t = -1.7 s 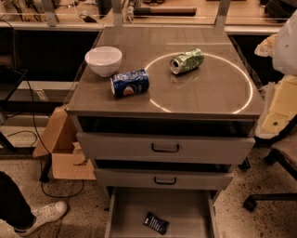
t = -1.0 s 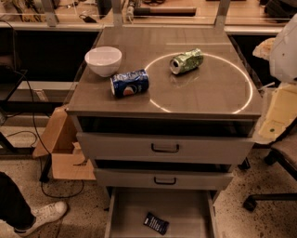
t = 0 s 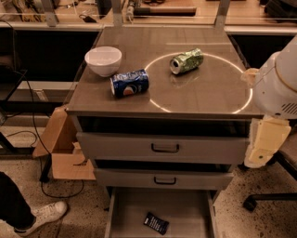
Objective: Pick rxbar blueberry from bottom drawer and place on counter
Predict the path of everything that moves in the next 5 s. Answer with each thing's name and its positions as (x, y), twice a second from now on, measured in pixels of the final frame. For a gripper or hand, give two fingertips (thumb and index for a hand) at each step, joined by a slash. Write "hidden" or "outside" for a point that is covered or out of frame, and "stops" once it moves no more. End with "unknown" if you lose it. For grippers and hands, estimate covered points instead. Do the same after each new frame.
robot gripper: (242, 77)/(249, 164) (233, 93)/(241, 181) (224, 109)/(230, 197) (216, 126)/(219, 211) (207, 142)/(207, 225) (200, 150)/(198, 230) (193, 158)/(188, 234) (187, 162)/(180, 235) (185, 165)/(177, 235) (183, 172)/(175, 236) (180, 183)/(172, 236)

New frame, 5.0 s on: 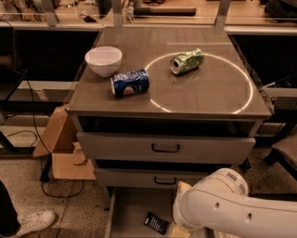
robot gripper: (180, 183)/(172, 236) (180, 185)/(171, 236) (179, 188)/(168, 236) (179, 192)/(166, 236) (179, 194)/(166, 236) (182, 192)/(169, 236) (183, 195)/(170, 236) (183, 199)/(171, 236) (181, 203)/(169, 236) (178, 205)/(167, 236) (177, 206)/(164, 236)

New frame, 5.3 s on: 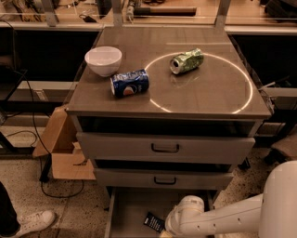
dark blue rxbar blueberry: (156, 224) (156, 224) (156, 224) (156, 224) (156, 224) (156, 224) (156, 224) (155, 225) (154, 227) (155, 229) (155, 232)
robot gripper: (175, 207)/(161, 236) (169, 209)/(155, 236) (166, 209)/(152, 236) (165, 210)/(151, 236) (162, 212)/(150, 236) (162, 213)/(150, 236) (159, 216)/(150, 235) (156, 222)/(151, 231) (156, 225)/(151, 233) (157, 227)/(152, 234) (157, 229)/(153, 236)
human hand: outside (2, 172)/(0, 196) outside (6, 179)/(0, 203) (7, 184)/(0, 205) outside outside outside outside outside outside

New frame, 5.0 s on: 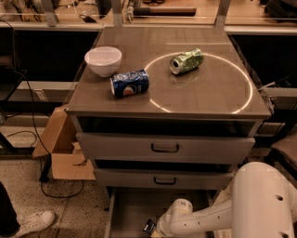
dark blue rxbar blueberry: (155, 232) (158, 233) (162, 230) (168, 225) (170, 220) (175, 213) (180, 206) (185, 198) (187, 196) (190, 196) (193, 195)
robot gripper: (157, 229)/(153, 236) (160, 231)/(155, 236) (165, 226)/(159, 235) (170, 221)/(164, 231) (173, 217)/(166, 227) (178, 209)/(171, 220) (183, 202)/(175, 213) (189, 192)/(180, 206) (191, 189)/(181, 204) (194, 188)/(184, 204) (198, 187)/(188, 203)

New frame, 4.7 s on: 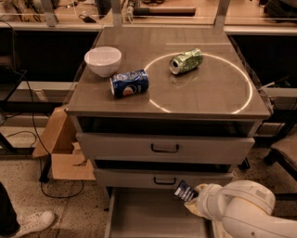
dark blue rxbar blueberry: (191, 196) (195, 194) (199, 192) (203, 189) (206, 187) (217, 178) (229, 168) (232, 164) (238, 150) (244, 137) (248, 133)
robot gripper: (195, 188)/(185, 204) (200, 186)/(189, 202) (204, 185)/(193, 201) (209, 181)/(197, 198) (211, 180)/(199, 196) (224, 171)/(210, 187) (237, 161)/(221, 178) (239, 157)/(223, 173) (246, 144)/(228, 159) (252, 131)/(233, 146) (256, 127)/(237, 142)

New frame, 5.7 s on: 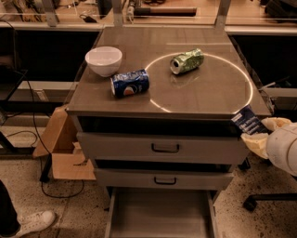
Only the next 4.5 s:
dark blue rxbar blueberry: (253, 127) (255, 114) (256, 102) (245, 92) (236, 86) (226, 83) (216, 86) (207, 90) (203, 90) (199, 89)
robot gripper: (262, 121)/(242, 136) (265, 109)/(245, 124) (268, 96)/(247, 112) (256, 86)/(236, 101) (245, 79)/(228, 95) (235, 76)/(220, 92) (223, 79)/(210, 95) (215, 82)/(202, 99) (210, 82)/(199, 98) (204, 81)/(195, 97)

